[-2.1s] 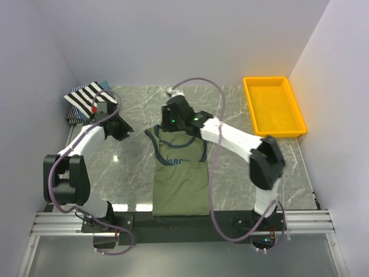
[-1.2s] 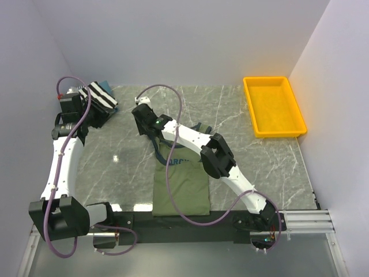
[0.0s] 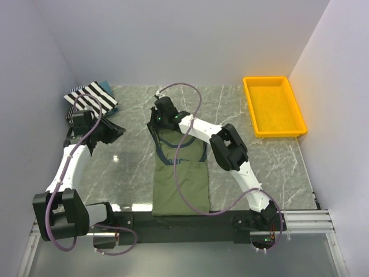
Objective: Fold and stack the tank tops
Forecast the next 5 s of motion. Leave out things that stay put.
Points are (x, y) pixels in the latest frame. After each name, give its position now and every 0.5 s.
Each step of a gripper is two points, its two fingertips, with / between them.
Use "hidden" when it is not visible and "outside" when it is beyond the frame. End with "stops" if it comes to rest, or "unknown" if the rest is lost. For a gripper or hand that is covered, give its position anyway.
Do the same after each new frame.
robot's left gripper: (123, 133)/(125, 130) (147, 147)/(148, 145) (150, 142)/(151, 141) (157, 137)/(158, 135) (162, 131)/(164, 128) (182, 133)/(186, 131) (203, 147)/(207, 146) (203, 151)/(208, 150) (202, 152)/(205, 151) (192, 137)/(195, 136) (196, 129)/(198, 128)
robot's right gripper: (149, 126)/(149, 126) (153, 127)/(153, 127) (163, 126)/(163, 126) (164, 123)/(164, 124) (170, 120)/(174, 123) (206, 110)/(211, 114) (212, 126)/(217, 128) (210, 128)/(212, 129) (211, 123)/(211, 123) (206, 121)/(208, 121) (200, 120)/(203, 121)

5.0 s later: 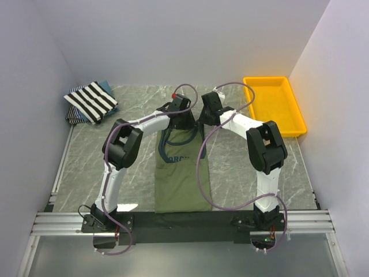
robot's left gripper: (196, 128)/(198, 127) (187, 129)/(188, 129) (184, 127)/(186, 126) (165, 145)/(171, 143) (149, 175)/(156, 171) (146, 197)/(156, 193) (148, 212)/(158, 208) (153, 213)/(163, 208) (154, 213)/(163, 209) (159, 207)/(160, 206) (160, 210)/(160, 210)
robot's right gripper: (201, 120)/(204, 121) (196, 122)/(198, 123) (192, 124)/(195, 126) (191, 119)/(195, 122) (201, 130)/(206, 133) (210, 184)/(215, 186) (212, 201)/(218, 204) (208, 206)/(214, 209) (204, 208)/(210, 211) (209, 209)/(209, 209) (205, 212)/(205, 212)

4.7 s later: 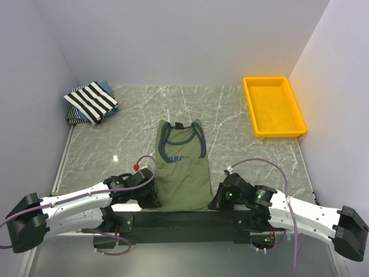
olive green tank top: (183, 168) (183, 178) (182, 159) (180, 150) (181, 144) (182, 140) stops
robot's left gripper: (160, 205)/(160, 205) (160, 215)/(160, 215) (158, 168)/(158, 168) (164, 134)/(164, 134) (170, 120)/(170, 120) (174, 115)/(174, 115) (173, 104)/(177, 100) (167, 104)/(170, 100) (182, 115)/(182, 115) (180, 108)/(182, 106) (176, 110)/(178, 108)
robot's right gripper: (209, 207)/(209, 207) (204, 217)/(204, 217) (205, 178)/(205, 178) (202, 143)/(202, 143) (203, 131)/(203, 131) (206, 126)/(206, 126) (207, 121)/(209, 122) (204, 117)/(208, 119) (190, 120)/(194, 122) (196, 127)/(198, 129) (202, 127)/(204, 130)

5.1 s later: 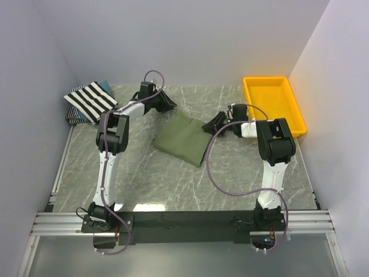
olive green tank top: (183, 139) (183, 139) (183, 139) (179, 137) (176, 141) (176, 141) (177, 141) (181, 139) stops
robot's left gripper: (173, 108)/(176, 105) (162, 93)/(167, 90) (172, 131)/(177, 129) (165, 125)/(172, 122) (148, 143)/(157, 134) (159, 157)/(165, 148) (162, 154)/(168, 146) (163, 152)/(169, 144) (158, 150)/(164, 142) (158, 152)/(165, 143) (160, 153)/(167, 144)
robot's right gripper: (203, 127)/(204, 130) (197, 127)/(201, 129) (201, 150)/(206, 151) (198, 153)/(203, 153) (182, 164)/(186, 164) (179, 166)/(184, 167) (180, 161)/(185, 161) (170, 157)/(178, 155) (170, 163)/(179, 157) (174, 158)/(174, 158) (173, 154)/(173, 154)

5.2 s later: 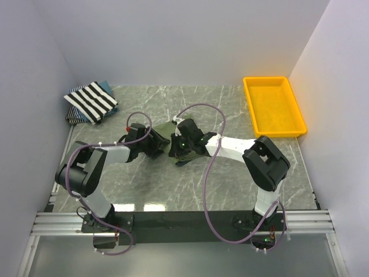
olive green tank top: (180, 141) (181, 140) (172, 126) (148, 106) (130, 94) (116, 88) (106, 91) (100, 92) (98, 94) stops
robot's left gripper: (162, 151)/(169, 142) (166, 147)/(169, 143) (160, 127)/(160, 127) (132, 97)/(132, 97) (116, 82)/(116, 82) (107, 76)/(107, 76) (89, 86)/(89, 86) (79, 91)/(79, 91) (72, 97)/(76, 92) (58, 88)/(62, 83) (116, 101)/(122, 96)
robot's right gripper: (170, 155)/(170, 155) (169, 155)/(169, 155) (165, 154)/(171, 153) (168, 147)/(174, 145) (166, 151)/(172, 150) (163, 150)/(169, 149) (162, 152)/(168, 150) (162, 153)/(167, 152) (161, 154)/(167, 153) (159, 157)/(165, 155) (169, 146)/(178, 145)

